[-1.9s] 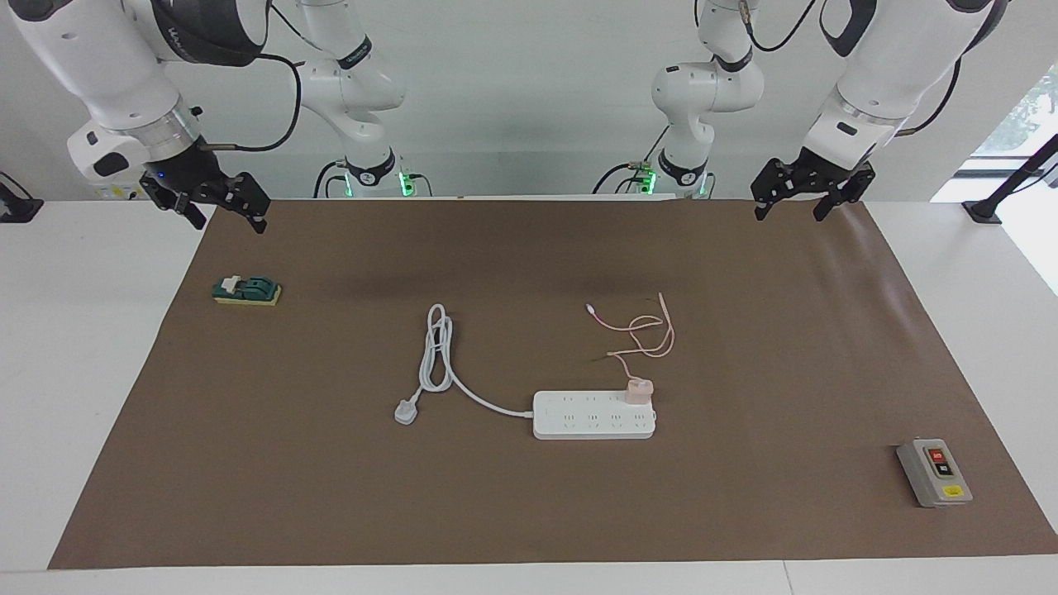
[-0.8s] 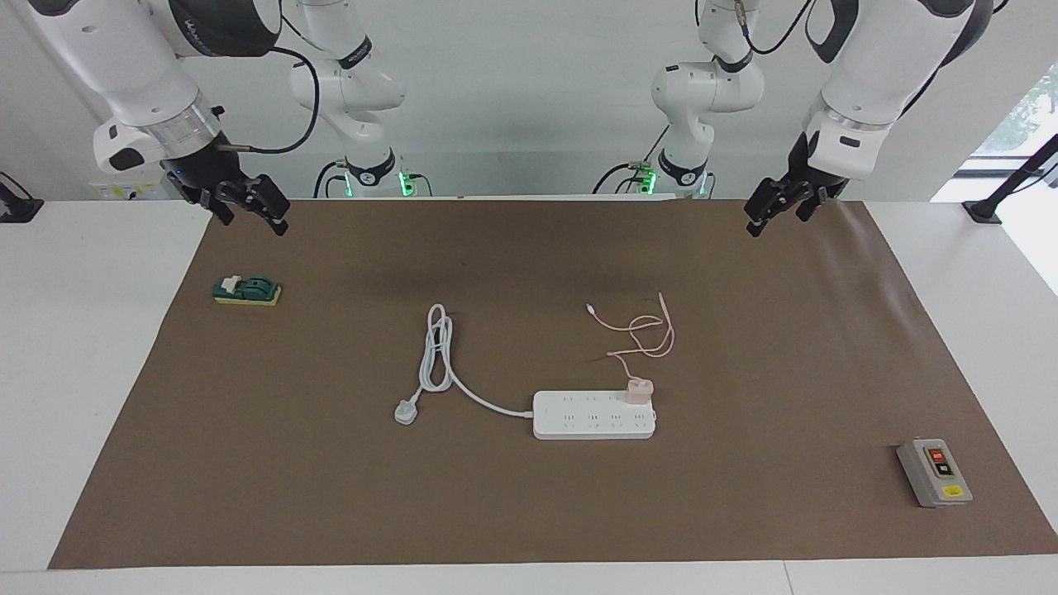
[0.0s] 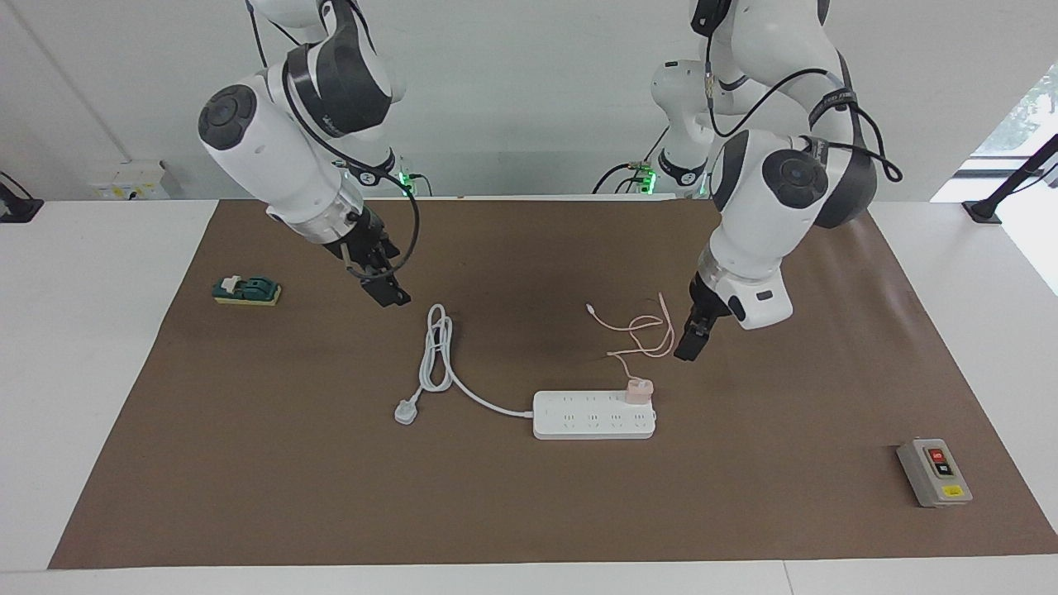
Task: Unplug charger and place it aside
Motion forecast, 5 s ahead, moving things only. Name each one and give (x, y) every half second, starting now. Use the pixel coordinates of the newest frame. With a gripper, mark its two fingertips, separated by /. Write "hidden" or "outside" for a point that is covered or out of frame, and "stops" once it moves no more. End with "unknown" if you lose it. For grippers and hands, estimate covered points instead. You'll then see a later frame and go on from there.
robot's left gripper: (684, 356)/(698, 315) (678, 420)/(675, 372) (665, 427)/(658, 381) (656, 417)/(648, 371) (646, 413)/(638, 369) (643, 408)/(637, 371) (643, 401)/(641, 387) stops
robot's right gripper: (395, 257)/(405, 300) (458, 302)/(460, 349) (507, 338)/(506, 385) (527, 339)/(532, 382) (534, 340)/(542, 381) (538, 361)/(545, 403) (542, 379)/(551, 419) (545, 389)/(555, 430) stops

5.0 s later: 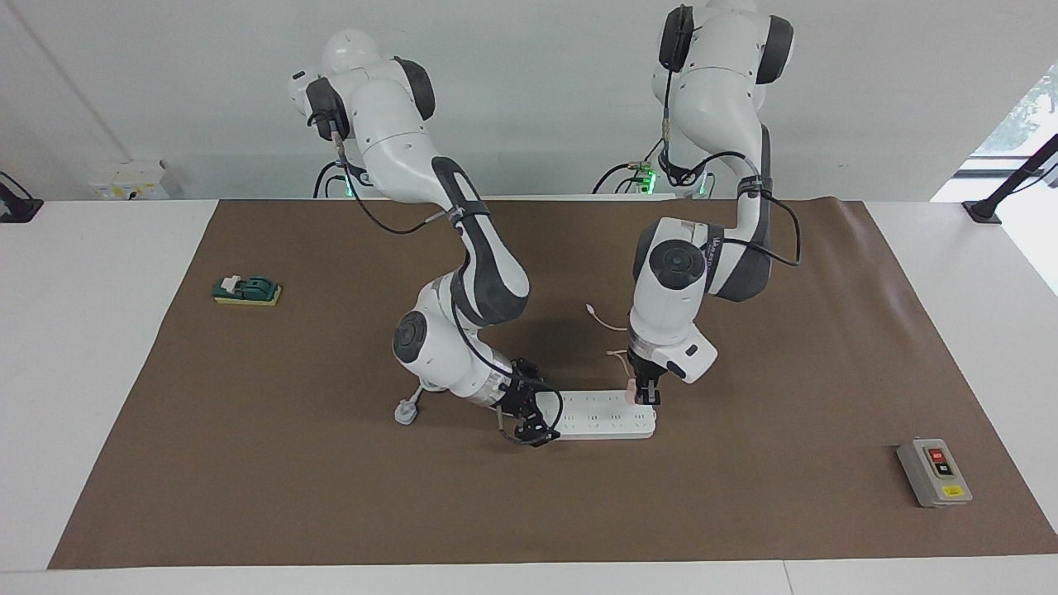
pink charger with cable: (640, 390) (653, 367) (682, 342) (712, 318) (745, 301) (770, 310) (763, 304) (746, 302) (741, 307) (749, 312) (751, 312)
robot's left gripper: (643, 401)/(641, 387) (657, 377)/(656, 363) (671, 352)/(675, 338) (707, 321)/(717, 311) (740, 298)/(756, 294) (762, 310)/(778, 309) (759, 302)/(773, 303) (737, 302)/(750, 303) (734, 304)/(752, 305) (747, 302)/(785, 305) (780, 279)/(823, 282)
robot's right gripper: (548, 394)/(555, 434) (549, 394)/(555, 434) (549, 394)/(555, 434) (548, 391)/(555, 434) (517, 372)/(532, 412) (404, 332)/(441, 358) (321, 283)/(372, 301) (288, 239)/(339, 258) (268, 223)/(318, 243) (246, 220)/(296, 237) (219, 222)/(268, 240)

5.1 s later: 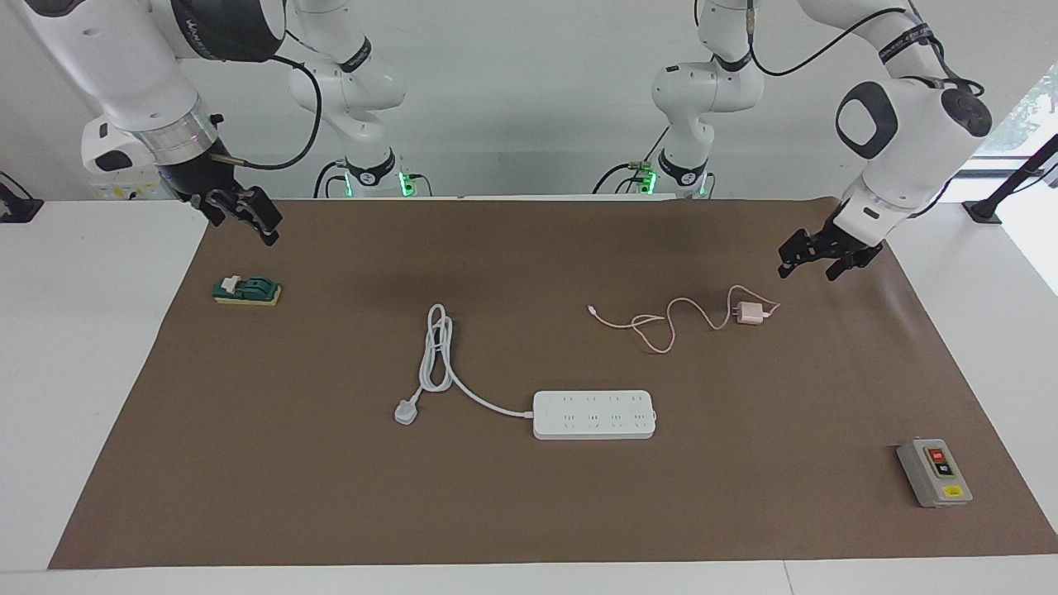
robot's left gripper: (786, 273)/(830, 275) (797, 234)/(843, 228) (791, 219)/(838, 212) stops
robot's right gripper: (221, 221)/(271, 239) (224, 212)/(275, 228) (225, 215)/(276, 231) (218, 216)/(269, 231) (194, 225)/(253, 228) (188, 230)/(249, 231) (189, 229)/(249, 230) (200, 219)/(259, 220) stops

